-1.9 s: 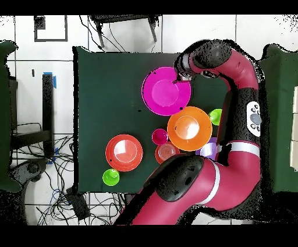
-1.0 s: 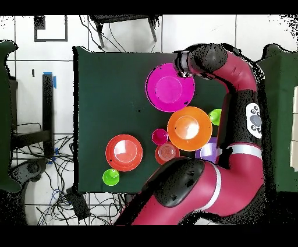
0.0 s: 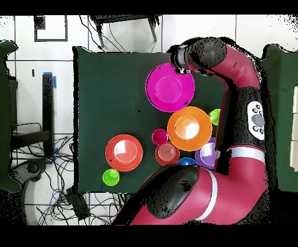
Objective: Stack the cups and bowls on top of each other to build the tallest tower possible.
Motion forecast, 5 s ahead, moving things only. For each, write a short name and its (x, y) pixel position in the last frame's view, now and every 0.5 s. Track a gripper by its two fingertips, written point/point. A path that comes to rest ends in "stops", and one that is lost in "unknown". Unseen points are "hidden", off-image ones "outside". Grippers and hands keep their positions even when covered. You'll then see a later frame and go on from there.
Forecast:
large magenta bowl: (170, 88) (170, 88) (170, 88) (169, 84) (167, 80) stops
gripper: (177, 58)/(177, 68) (176, 60)/(176, 70) (166, 72)/(167, 81) (155, 78)/(156, 88) (154, 80)/(155, 89) (164, 84)/(165, 94) (174, 85)/(175, 95) (178, 76)/(179, 87) (174, 70)/(175, 81) (167, 69)/(168, 79) (166, 71)/(167, 80)

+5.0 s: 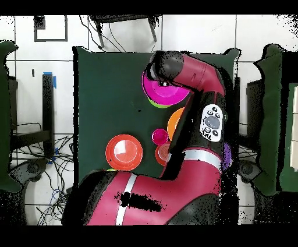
large magenta bowl: (167, 81) (167, 81) (167, 81) (167, 81) (167, 81) (167, 81) (167, 81) (167, 81) (165, 84) (161, 92) (160, 95)
gripper: (166, 71)/(167, 80) (167, 71)/(168, 80) (165, 76)/(166, 86) (161, 82)/(161, 91) (161, 84)/(162, 93) (161, 84)/(161, 93) (160, 83)/(160, 92) (160, 81)/(160, 91) (158, 87)/(158, 96) (157, 95)/(157, 104) (158, 98)/(157, 107)

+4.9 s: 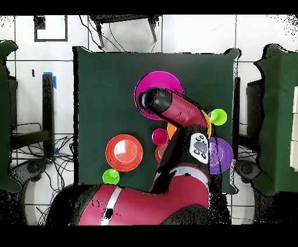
large magenta bowl: (159, 96) (165, 92) (169, 90) stops
gripper: (157, 98)/(157, 107) (174, 87)/(173, 97) (200, 75)/(198, 85) (200, 72)/(198, 82) (195, 70)/(194, 80) (185, 67)/(184, 77) (174, 72)/(174, 82) (172, 79)/(172, 88) (172, 82)/(172, 91) (164, 83)/(163, 92) (158, 86)/(158, 95)

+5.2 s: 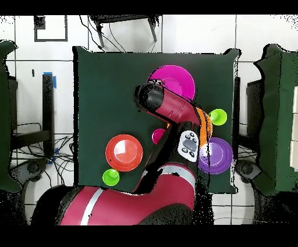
large magenta bowl: (170, 89) (170, 89) (169, 90) (167, 93) (166, 94) stops
gripper: (158, 86)/(158, 95) (160, 85)/(159, 94) (159, 88)/(159, 97) (159, 93)/(158, 102) (158, 95)/(158, 104) (164, 94)/(164, 103) (176, 88)/(175, 97) (174, 89)/(172, 99) (167, 85)/(166, 96) (151, 75)/(151, 87) (119, 72)/(120, 83)

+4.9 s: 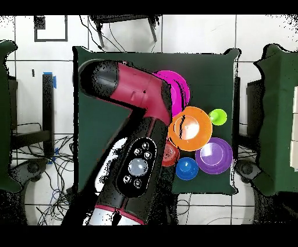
gripper: (124, 72)/(125, 84) (105, 74)/(106, 85) (105, 83)/(106, 93) (121, 95)/(120, 105) (137, 106)/(135, 115) (139, 113)/(136, 122) (132, 120)/(130, 129) (126, 127)/(124, 135) (126, 127)/(125, 136) (129, 131)/(128, 139) (129, 131)/(128, 139)

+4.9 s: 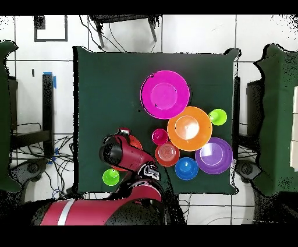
wide red bowl: (124, 153) (124, 153) (123, 154) (123, 152) (122, 150) (123, 144) (131, 130) (149, 112) (169, 96) (181, 82) (186, 72)
gripper: (129, 131)/(128, 139) (129, 131)/(128, 139) (126, 135)/(125, 138) (124, 137)/(124, 139) (123, 137)/(123, 137) (125, 133)/(125, 133) (135, 115)/(135, 115) (155, 96)/(155, 96) (178, 79)/(178, 79) (192, 62)/(192, 62) (194, 52)/(194, 52)

